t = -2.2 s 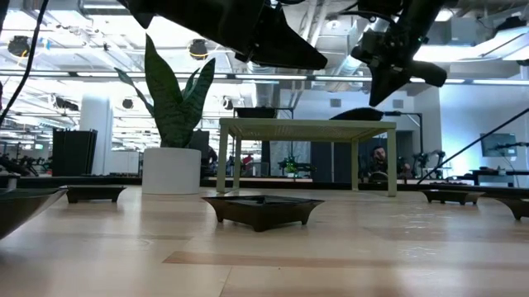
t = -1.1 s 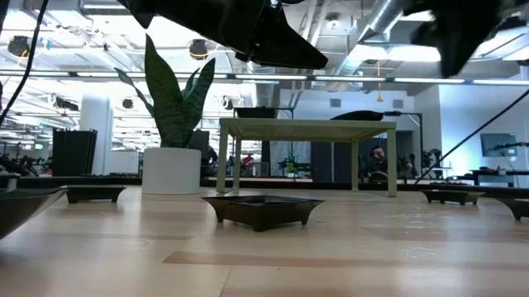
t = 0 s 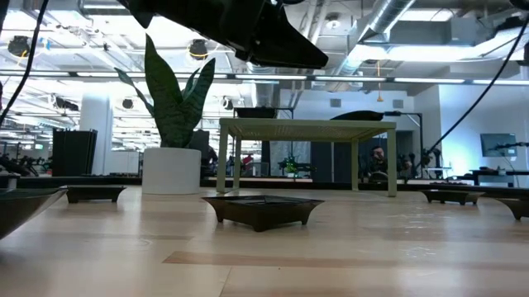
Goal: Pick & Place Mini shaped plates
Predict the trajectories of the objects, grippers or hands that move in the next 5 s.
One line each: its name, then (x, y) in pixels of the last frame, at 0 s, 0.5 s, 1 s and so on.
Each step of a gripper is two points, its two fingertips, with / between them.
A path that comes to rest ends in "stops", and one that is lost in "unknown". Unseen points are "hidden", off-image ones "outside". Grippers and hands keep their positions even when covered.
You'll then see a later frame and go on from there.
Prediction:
black teardrop-shaped mini plate: hidden hidden hidden hidden (355, 90) (355, 97) (356, 109) (356, 116) stops
robot's left gripper: (324, 64)/(327, 62) (325, 61)/(329, 58) (325, 60)/(329, 57) (326, 59)/(330, 56) (326, 58)/(330, 55) (326, 57)/(330, 54) stops
robot's right gripper: outside outside outside (444, 76)/(443, 76) (374, 79)/(374, 79) (366, 95)/(366, 95) (365, 96)/(363, 95) (366, 89)/(363, 89) (427, 56)/(421, 59) outside outside

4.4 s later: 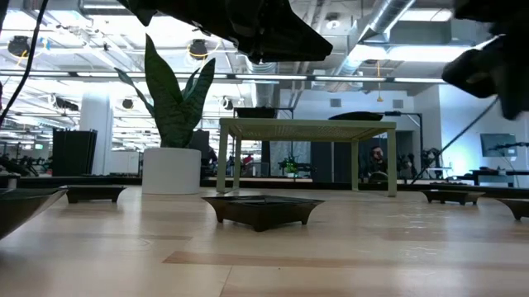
black square footed mini plate: (521, 208) (520, 207) (520, 207) (519, 207) (518, 207) (518, 207) (518, 206) (516, 204) (511, 199) (446, 118) (327, 81)
robot's left gripper: (327, 55)/(332, 50) (327, 55)/(332, 50) (327, 55)/(332, 50) (327, 55)/(332, 50) (327, 55)/(332, 50) (327, 55)/(332, 50) (327, 55)/(332, 50) (327, 55)/(332, 50) (327, 55)/(332, 50) (323, 7)/outside outside
robot's right gripper: (527, 110)/(509, 116) outside outside outside outside outside outside outside outside (452, 95)/(452, 95) (325, 72)/(325, 72)

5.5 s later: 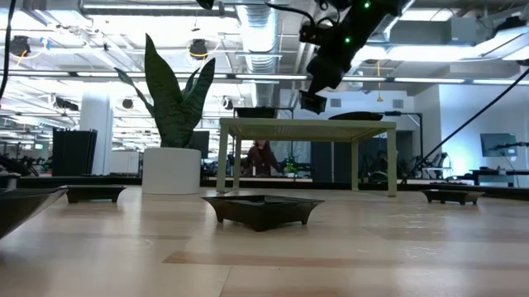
black square footed mini plate: (263, 211) (263, 211) (263, 211) (263, 211) (263, 211) (263, 211) (259, 209) (245, 200) (251, 200) (267, 210) (271, 208)
robot's left gripper: outside outside outside outside outside (295, 99)/(304, 78) (253, 193)/(262, 184) (239, 205)/(246, 196) (232, 213)/(236, 208) (250, 199)/(251, 199) (255, 199)/(256, 199)
robot's right gripper: (309, 92)/(309, 92) (307, 97)/(307, 97) (309, 101)/(310, 101) (305, 90)/(306, 88) (382, 23)/(379, 26) (393, 73)/(389, 76) (401, 68)/(395, 72) (386, 60)/(381, 64) (362, 84)/(342, 88) (332, 108)/(303, 107) (298, 208)/(277, 191)

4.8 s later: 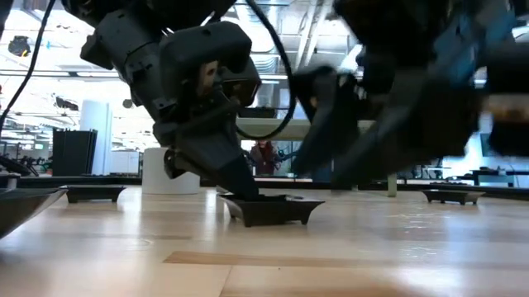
black square footed mini plate: (271, 209) (271, 208) (269, 205) (310, 141) (310, 83) (305, 108) (306, 112) (306, 116) stops
robot's left gripper: (254, 200)/(254, 199) (256, 198)/(257, 198) (260, 196)/(266, 191) (280, 55)/(285, 42) (274, 29)/(278, 17) (271, 38)/(275, 27) (272, 36)/(276, 25) (273, 36)/(276, 24) (166, 164)/(166, 164) (111, 186)/(103, 191) (117, 163)/(113, 165)
robot's right gripper: (325, 183)/(295, 171) (290, 209)/(278, 197) (287, 206)/(285, 204) (319, 115)/(318, 115) (307, 80)/(307, 80) (305, 105)/(305, 105) (305, 106)/(306, 104) (351, 6)/(349, 7) (363, 48)/(359, 50) (357, 50)/(354, 52) (352, 42)/(349, 44)

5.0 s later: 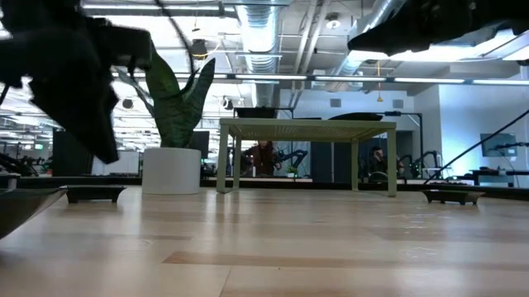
black square footed mini plate: (93, 193) (93, 193) (93, 187) (102, 184) (167, 134) (225, 83) (229, 81) (241, 76) (266, 65) (291, 54) (308, 59)
robot's left gripper: (117, 163)/(113, 165) (97, 188)/(93, 193) (93, 195)/(92, 195) (99, 186)/(99, 186) (153, 134)/(152, 134) (210, 63)/(210, 62) (213, 62)/(213, 61) (216, 62)/(215, 61) (228, 63)/(225, 59) (235, 64)/(236, 60) (240, 67)/(242, 64)
robot's right gripper: (352, 42)/(349, 44) (338, 61)/(333, 63) (316, 61)/(311, 65) (317, 47)/(309, 51) (320, 36)/(301, 46) (296, 28)/(259, 47) (264, 50)/(234, 68) (249, 70)/(244, 73) (245, 78)/(243, 80) (288, 55)/(286, 56) (305, 71)/(306, 70)

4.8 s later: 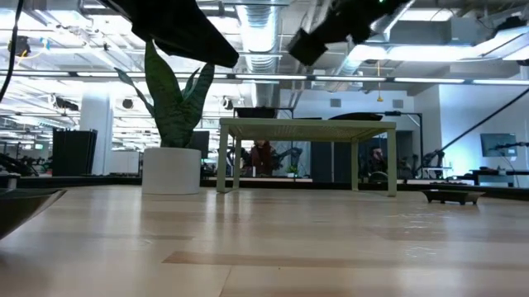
black square footed mini plate: (307, 47) (309, 77) (312, 108) (313, 118) stops
black square footed mini plate: (452, 196) (452, 196) (452, 196) (452, 196) (452, 196) (452, 196) (453, 194) (445, 195) (435, 196) (428, 196) (425, 196)
robot's left gripper: (237, 64)/(238, 60) (243, 71)/(246, 68) (243, 71)/(246, 69) (243, 71)/(246, 69) (244, 70)/(248, 66) (247, 69)/(251, 65) (249, 67)/(253, 62) (250, 65)/(254, 61) stops
robot's right gripper: (302, 43)/(302, 43) (309, 106)/(310, 105) (310, 105)/(311, 104) (318, 75)/(315, 74) (436, 65)/(422, 69) (502, 165)/(482, 161) (503, 194)/(483, 187) (477, 191)/(460, 184) (470, 207)/(454, 200) (446, 195)/(445, 195) (389, 136)/(388, 136)

